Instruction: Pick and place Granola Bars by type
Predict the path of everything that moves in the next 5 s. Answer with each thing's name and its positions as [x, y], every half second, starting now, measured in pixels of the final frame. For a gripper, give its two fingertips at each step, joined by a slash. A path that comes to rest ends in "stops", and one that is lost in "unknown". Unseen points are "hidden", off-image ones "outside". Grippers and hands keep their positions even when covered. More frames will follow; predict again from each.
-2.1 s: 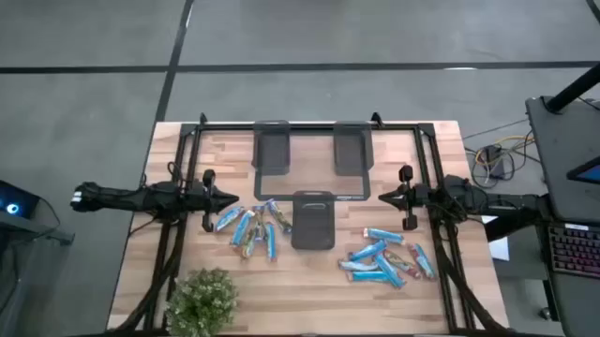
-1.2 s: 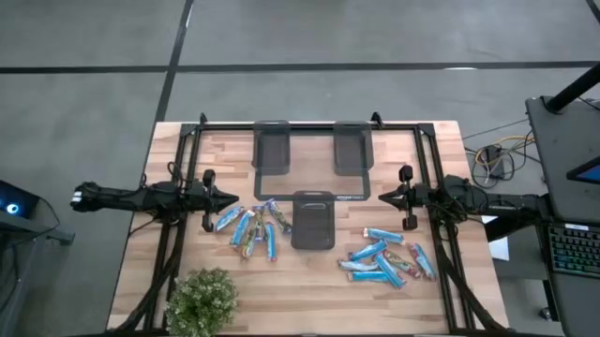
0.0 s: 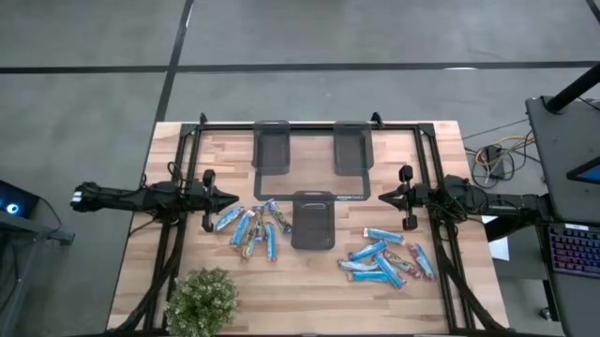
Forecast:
robot's left gripper: [242, 202]/[242, 202] [242, 202]/[242, 202] [242, 202]/[242, 202] [236, 193]/[236, 193] [227, 184]/[227, 184] [224, 182]/[224, 182] [211, 171]/[211, 171] [218, 163]/[218, 163] [232, 161]/[232, 161] [245, 167]/[245, 167] [256, 173]/[256, 173]
robot's right gripper: [378, 197]/[378, 197] [378, 197]/[378, 197] [379, 196]/[379, 196] [386, 187]/[386, 187] [391, 184]/[391, 184] [400, 178]/[400, 178] [410, 167]/[410, 167] [409, 154]/[409, 154] [406, 149]/[406, 149] [404, 167]/[404, 167] [396, 182]/[396, 182]

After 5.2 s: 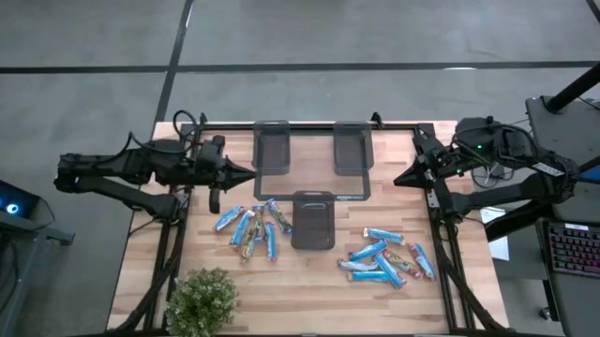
robot's right gripper: [394, 184]/[394, 184] [393, 187]/[393, 187] [390, 192]/[390, 192] [392, 203]/[392, 203] [395, 211]/[395, 211] [392, 226]/[392, 226] [392, 235]/[393, 228] [388, 237]/[390, 226] [385, 236]/[387, 225] [379, 239]/[381, 228] [374, 240]/[375, 228]

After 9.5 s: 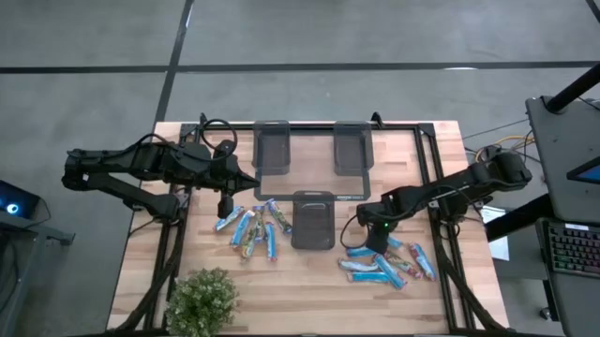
blue-wrapped granola bar: [385, 237] [371, 232] [369, 193] [367, 159] [363, 150] [355, 149] [349, 149] stops
robot's right gripper: [374, 236]/[375, 233] [354, 226]/[355, 224] [350, 185]/[352, 183] [358, 146]/[361, 145] [351, 137]/[354, 136] [348, 139]/[351, 139] [347, 139]/[353, 138] [348, 140]/[353, 138] [354, 142]/[354, 142] [361, 178]/[361, 178] [366, 202]/[366, 202]

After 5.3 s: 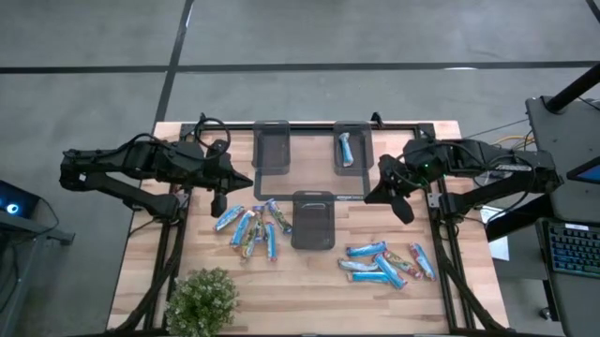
robot's left gripper: [252, 183]/[252, 183] [250, 182]/[250, 182] [243, 175]/[243, 175] [238, 171]/[240, 177] [236, 168]/[239, 177] [240, 167]/[243, 175] [232, 166]/[236, 175] [228, 183]/[233, 191] [225, 193]/[230, 201] [227, 209]/[231, 216] [224, 210]/[228, 218]
robot's right gripper: [366, 202]/[366, 202] [371, 198]/[371, 198] [386, 192]/[386, 192] [395, 189]/[395, 189] [411, 174]/[411, 174] [420, 173]/[420, 173] [418, 174]/[418, 174] stops

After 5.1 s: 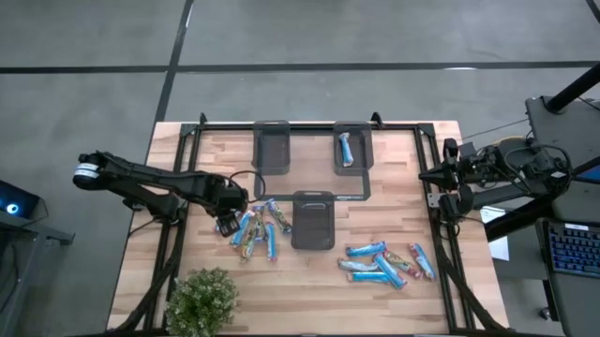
blue-wrapped granola bar: [229, 218] [229, 218] [229, 218] [229, 218] [229, 218] [228, 218] [228, 218] [228, 218] [227, 218] [229, 215] [237, 205]

